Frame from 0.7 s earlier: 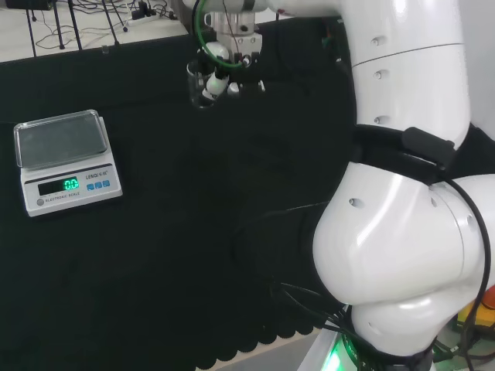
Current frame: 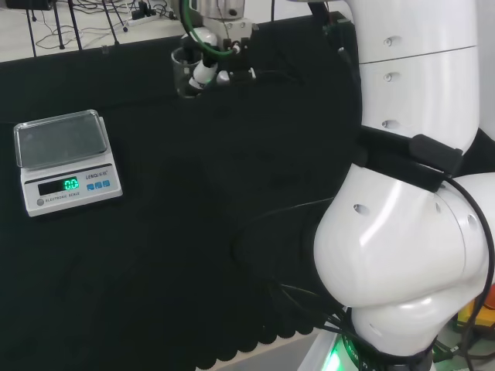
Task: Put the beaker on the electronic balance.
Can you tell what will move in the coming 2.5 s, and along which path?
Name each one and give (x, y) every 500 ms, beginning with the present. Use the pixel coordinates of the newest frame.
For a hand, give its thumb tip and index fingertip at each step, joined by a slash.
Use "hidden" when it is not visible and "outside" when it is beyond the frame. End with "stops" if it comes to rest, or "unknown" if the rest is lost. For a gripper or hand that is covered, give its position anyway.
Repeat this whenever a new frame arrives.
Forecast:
clear glass beaker: (186, 73) (130, 83) (87, 101) (63, 117) (63, 121) (63, 124)
five-fingered robot hand: (192, 89)/(183, 55) (137, 103)/(127, 65) (94, 121)/(84, 82) (69, 136)/(60, 97) (68, 142)/(56, 95) (67, 148)/(53, 92)

